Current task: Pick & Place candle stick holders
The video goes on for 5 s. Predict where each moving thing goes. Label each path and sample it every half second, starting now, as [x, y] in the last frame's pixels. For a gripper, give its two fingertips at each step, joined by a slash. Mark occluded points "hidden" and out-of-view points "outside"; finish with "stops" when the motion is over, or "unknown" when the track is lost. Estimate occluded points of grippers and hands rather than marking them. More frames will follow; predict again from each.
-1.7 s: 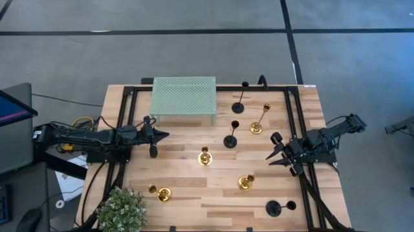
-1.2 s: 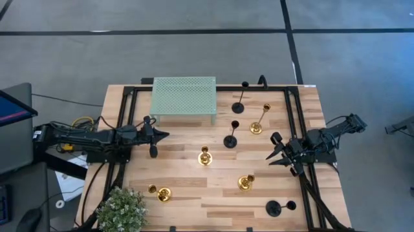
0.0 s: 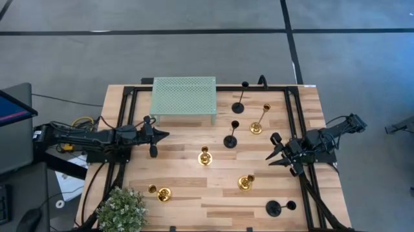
robot's left gripper: [170, 134]/[170, 134] [170, 134]/[170, 134] [171, 139]/[171, 139] [170, 143]/[170, 144] [170, 143]/[170, 144] [169, 148]/[169, 148] [169, 148]/[169, 148] [170, 147]/[169, 148] [177, 141]/[177, 141] [193, 129]/[193, 130] [207, 128]/[207, 128]
robot's right gripper: [268, 164]/[266, 160] [270, 161]/[267, 157] [262, 146]/[261, 143] [261, 150]/[261, 149] stops

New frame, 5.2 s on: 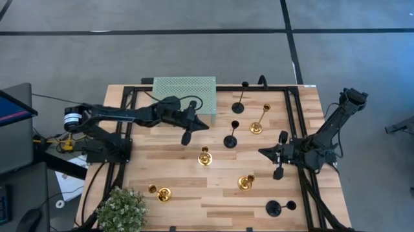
black candlestick holder: [232, 135] [232, 135] [232, 135] [232, 135] [232, 135] [231, 135] [229, 135] [228, 135] [226, 133] [224, 131] [221, 128]
robot's left gripper: [208, 128]/[208, 128] [196, 126]/[196, 126] [187, 130]/[187, 130] [187, 130]/[187, 130] [187, 130]/[187, 130] [187, 130]/[187, 130] [187, 130]/[187, 130] [187, 129]/[187, 130] [197, 121]/[196, 127] [215, 123]/[214, 130] [225, 123]/[224, 130]
robot's right gripper: [259, 150]/[259, 150] [251, 145]/[251, 144] [241, 141]/[241, 141] [237, 143]/[238, 141] [231, 141]/[234, 136] [226, 139]/[227, 137] [226, 141]/[227, 140] [226, 137]/[226, 137] [219, 129]/[219, 129] stops

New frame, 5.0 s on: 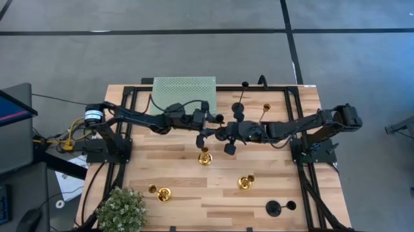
black candlestick holder: [221, 128] [221, 129] [220, 130] [219, 130] [204, 124] [190, 114] [185, 105] [178, 89] [168, 73] [162, 68] [158, 69]
robot's left gripper: [225, 123]/[224, 130] [224, 125]/[224, 128] [224, 127]/[224, 127] [222, 126]/[222, 126] [206, 120]/[206, 120] [191, 110]/[191, 111] [187, 96]/[187, 97] [180, 81]/[180, 81] [169, 63]/[169, 64] [160, 58]/[161, 59] [158, 61]/[159, 62]
robot's right gripper: [217, 131]/[217, 131] [217, 131]/[217, 131] [217, 131]/[217, 131] [222, 136]/[224, 129] [234, 139]/[234, 138] [237, 137]/[237, 137] [246, 135]/[246, 135] stops

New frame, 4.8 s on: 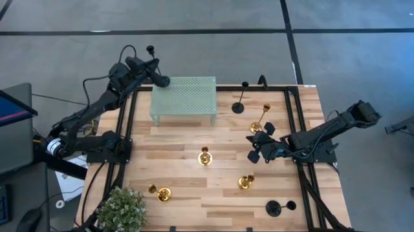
robot's left gripper: [158, 60]/[158, 60] [158, 62]/[159, 62] [160, 63]/[161, 63] [159, 62]/[162, 65] [153, 64]/[159, 69] [152, 75]/[157, 80] [159, 96]/[159, 98] [166, 113]/[166, 113] [173, 129]/[173, 129] [179, 131]/[179, 131] [180, 131]/[180, 131]
robot's right gripper: [246, 137]/[246, 137] [245, 137]/[245, 137] [245, 137]/[245, 137] [245, 138]/[245, 138] [245, 139]/[245, 139] [245, 138]/[245, 138] [245, 139]/[245, 139] [244, 141]/[244, 141] [245, 142]/[245, 142] [256, 138]/[256, 138] [259, 146]/[259, 146]

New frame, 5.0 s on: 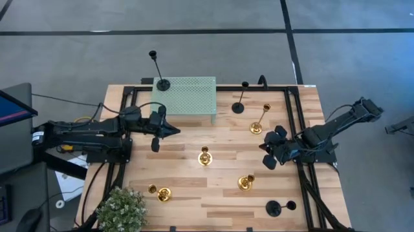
gold candlestick holder: [260, 121] [260, 121] [260, 121] [260, 121] [260, 121] [261, 118] [260, 119] [263, 117] [266, 114] [270, 110] [274, 99]
robot's right gripper: [259, 146]/[259, 146] [258, 135]/[258, 135] [262, 132]/[262, 132] [263, 130]/[263, 130] [256, 126]/[260, 123] [256, 119]/[261, 116] [255, 125]/[260, 122] [257, 123]/[263, 120] [259, 117]/[262, 115] [265, 110]/[265, 110] [268, 100]/[268, 100]

